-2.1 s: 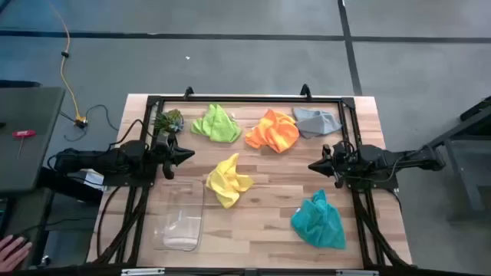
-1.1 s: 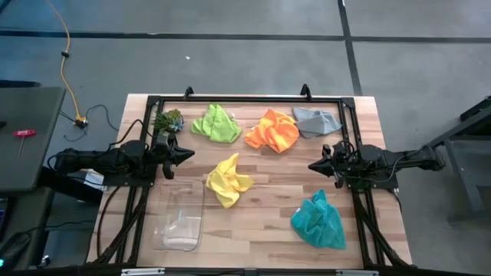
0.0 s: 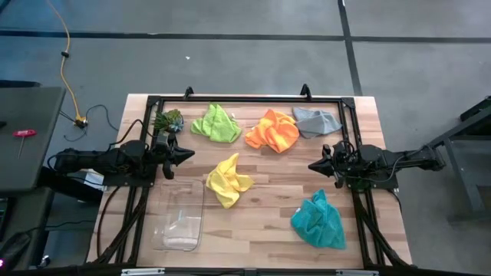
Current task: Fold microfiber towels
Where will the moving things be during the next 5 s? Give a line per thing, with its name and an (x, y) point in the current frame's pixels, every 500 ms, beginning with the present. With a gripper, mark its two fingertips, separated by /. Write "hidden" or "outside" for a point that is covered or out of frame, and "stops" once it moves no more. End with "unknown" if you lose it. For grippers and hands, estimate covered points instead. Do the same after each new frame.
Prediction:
teal microfiber towel: (319, 223) (319, 223) (319, 223) (319, 223) (319, 223) (319, 223) (319, 223) (319, 223) (319, 223) (318, 222) (303, 199)
robot's left gripper: (195, 154)/(195, 154) (195, 154)/(195, 154) (195, 154)/(195, 154) (195, 152)/(195, 152) (186, 136)/(186, 136) (203, 133)/(203, 138) (213, 143)/(213, 149) (213, 144)/(213, 150) (213, 144)/(213, 149) (213, 144)/(213, 149) (212, 134)/(210, 140)
robot's right gripper: (307, 168)/(307, 168) (307, 168)/(307, 168) (316, 136)/(316, 136) (325, 126)/(325, 126) (305, 127)/(305, 127) (300, 149)/(302, 145) (319, 192)/(327, 189) (317, 192)/(325, 190) (314, 193)/(322, 192) (317, 192)/(317, 192) (294, 174)/(294, 174)

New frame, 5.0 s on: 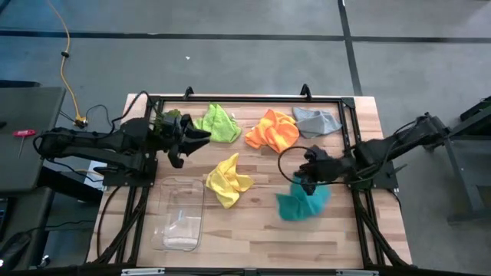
teal microfiber towel: (303, 199) (271, 182) (277, 181) (283, 180) (286, 179) (286, 178) (286, 176) stops
robot's left gripper: (212, 134)/(210, 140) (236, 145)/(235, 151) (247, 173)/(246, 183) (248, 174)/(247, 186) (266, 194)/(265, 205) (268, 202)/(266, 213) (266, 178)/(265, 186) (263, 170)/(261, 177) (265, 159)/(263, 163) (262, 147)/(261, 152) (254, 195)/(253, 200)
robot's right gripper: (294, 174)/(294, 174) (288, 188)/(288, 188) (299, 164)/(299, 164) (293, 157)/(293, 157) (291, 149)/(291, 149) (291, 149)/(291, 149) (293, 155)/(293, 155) stops

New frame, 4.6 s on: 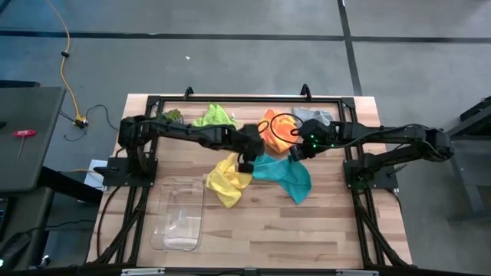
robot's left gripper: (261, 153)/(261, 158) (255, 196)/(255, 200) (255, 183)/(256, 186) (256, 179)/(257, 182) (266, 175)/(266, 175) (269, 158)/(269, 158) (266, 146)/(266, 146) (264, 134)/(267, 141) (271, 146)/(272, 156) (268, 146)/(270, 156) (268, 150)/(271, 158)
robot's right gripper: (293, 157)/(293, 157) (293, 156)/(293, 156) (292, 155)/(292, 155) (292, 155)/(292, 155) (291, 154)/(291, 154) (298, 163)/(298, 163) stops

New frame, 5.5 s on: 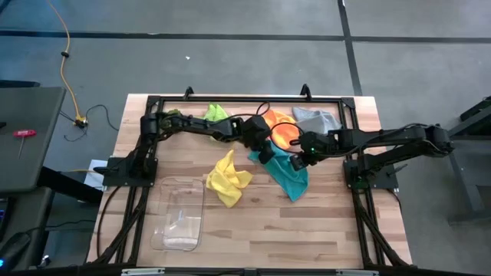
teal microfiber towel: (283, 168) (283, 168) (283, 168) (283, 168) (283, 168) (283, 168) (283, 168) (283, 168) (282, 165) (274, 153) (280, 161)
robot's left gripper: (271, 150)/(275, 156) (271, 155)/(275, 162) (270, 149)/(275, 156) (271, 154)/(276, 160) (273, 153)/(275, 155) (274, 154)/(275, 156) (274, 155)/(277, 163) (275, 156)/(276, 160) (271, 144)/(271, 144) (251, 136)/(251, 136) (253, 165)/(253, 165)
robot's right gripper: (295, 162)/(295, 162) (294, 162)/(294, 162) (293, 162)/(293, 162) (293, 162)/(293, 162) (292, 161)/(292, 161) (292, 161)/(292, 161) (292, 160)/(292, 160) (292, 160)/(292, 160) (290, 153)/(290, 153) (311, 142)/(311, 142) (317, 160)/(317, 160)

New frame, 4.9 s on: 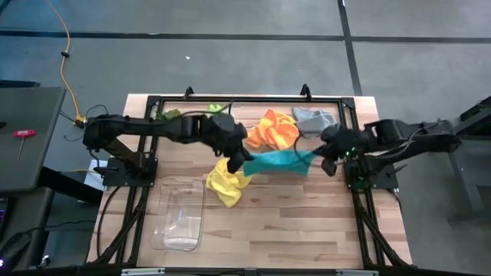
teal microfiber towel: (279, 162) (282, 159) (297, 148) (291, 174) (290, 194) (295, 207) (297, 206) (298, 200) stops
robot's left gripper: (253, 160)/(253, 160) (257, 147)/(257, 147) (262, 139)/(262, 139) (264, 179)/(264, 179) (264, 220)/(264, 220) (260, 232)/(260, 232) (266, 209)/(266, 209) (269, 201)/(269, 201) (269, 195)/(269, 196) (265, 190)/(266, 192) (262, 166)/(265, 170)
robot's right gripper: (314, 154)/(314, 154) (331, 157)/(331, 157) (335, 143)/(335, 143) (328, 180)/(328, 180) (327, 216)/(327, 216) (337, 240)/(337, 240) (336, 223)/(336, 223) (336, 202)/(336, 202) (330, 195)/(330, 195) (333, 191)/(334, 190) (325, 182)/(333, 176)

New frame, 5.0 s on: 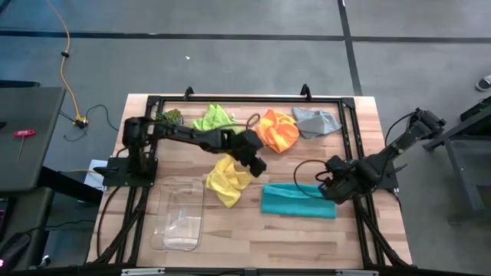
robot's left gripper: (262, 166)/(265, 170) (268, 203)/(269, 205) (277, 208)/(277, 208) (278, 184)/(278, 184) (277, 174)/(277, 174) (254, 198)/(254, 198) (266, 191)/(266, 191) (270, 163)/(270, 163) (274, 163)/(274, 163) (269, 183)/(269, 183) (268, 186)/(268, 186)
robot's right gripper: (325, 182)/(333, 176) (324, 204)/(326, 201) (324, 203)/(324, 203) (322, 201)/(322, 201) (317, 194)/(317, 194) (314, 190)/(314, 190) (311, 190)/(311, 190) (308, 193)/(308, 193) (311, 193)/(311, 193) (331, 201)/(335, 200) (327, 203)/(339, 202)

